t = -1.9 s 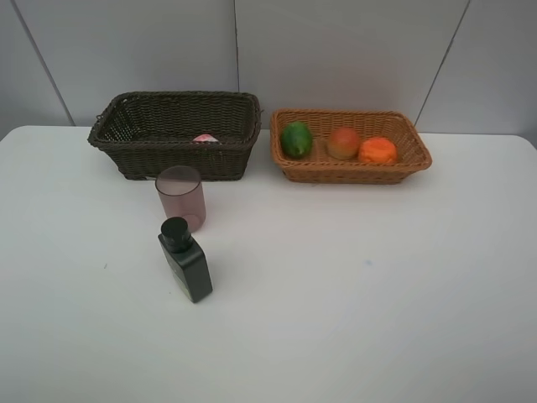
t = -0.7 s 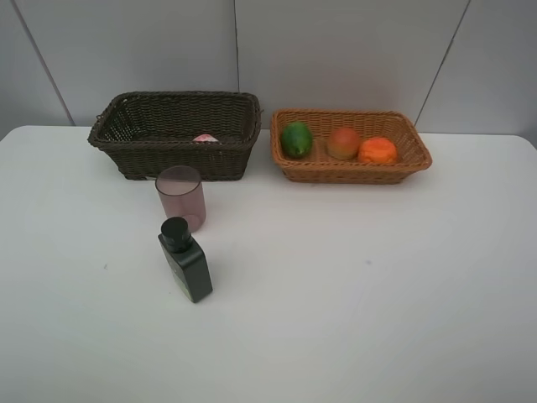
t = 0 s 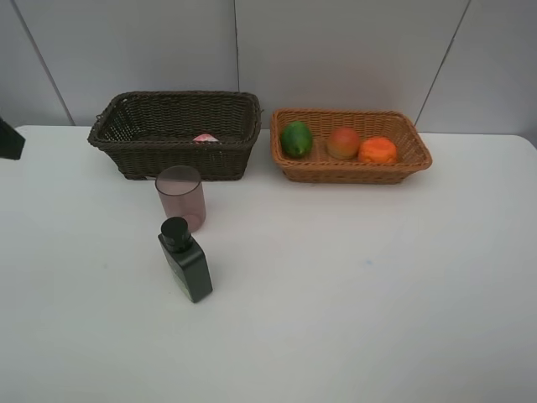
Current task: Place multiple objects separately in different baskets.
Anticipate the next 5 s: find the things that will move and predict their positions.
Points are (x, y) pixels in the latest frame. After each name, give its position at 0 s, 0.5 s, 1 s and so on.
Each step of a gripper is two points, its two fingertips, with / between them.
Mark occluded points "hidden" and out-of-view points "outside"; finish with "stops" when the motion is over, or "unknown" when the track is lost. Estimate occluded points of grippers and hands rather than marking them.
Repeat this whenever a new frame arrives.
dark green bottle with black cap: (185, 260) (185, 260) (185, 260) (185, 260) (185, 260) (185, 260) (185, 261) (178, 264) (178, 259) (176, 204) (120, 91)
black robot gripper: (0, 152)/(19, 160) (95, 169)/(166, 171) (135, 212)/(208, 200) (136, 235)/(208, 220) (140, 250)/(211, 233) (146, 264)/(213, 245) (150, 281)/(212, 261) (164, 275)/(198, 264) (163, 271)/(198, 260) (157, 214)/(197, 205) (95, 93)/(141, 90)

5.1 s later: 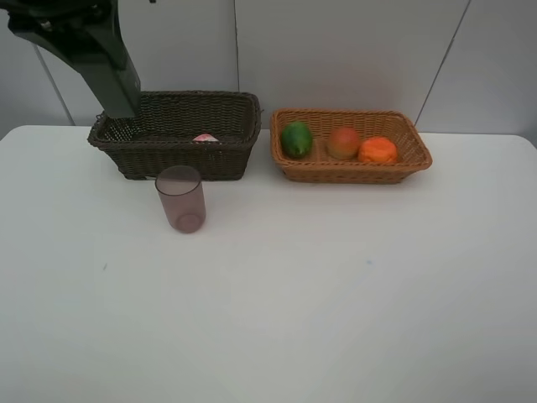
dark green bottle with black cap: (103, 71) (95, 52) (120, 66) (134, 93) (144, 119) (144, 120) (144, 120) (144, 120) hidden hidden (144, 120)
black robot gripper: (79, 71)/(124, 69) (76, 55)/(113, 53) (103, 69)/(135, 69) (117, 91)/(146, 91) (123, 113)/(157, 113) (114, 105)/(170, 106) (111, 127)/(169, 129) (109, 172)/(168, 170) (120, 191)/(177, 183) (134, 202)/(186, 191) (142, 206)/(184, 195)

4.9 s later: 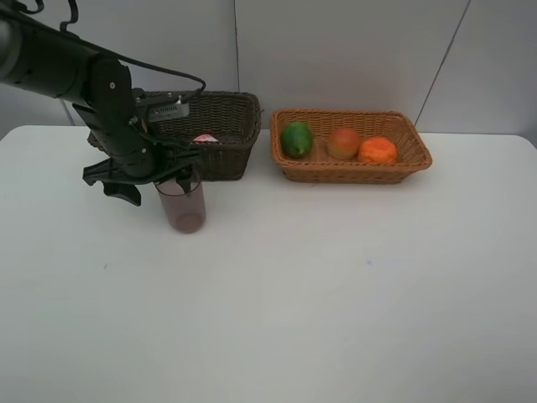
translucent pink cup: (181, 199) (177, 201) (177, 201) (167, 175) (157, 149) (162, 68) (200, 95) (219, 124) (227, 130) (230, 133) (230, 133)
black robot gripper: (139, 206)/(188, 193) (156, 210)/(166, 206) (157, 210)/(165, 207) (145, 184)/(153, 181) (133, 158)/(141, 155) (139, 68)/(149, 65) (185, 96)/(192, 94) (199, 122)/(216, 119) (168, 110)/(208, 110) (115, 87)/(169, 95) (0, 149)/(25, 153)

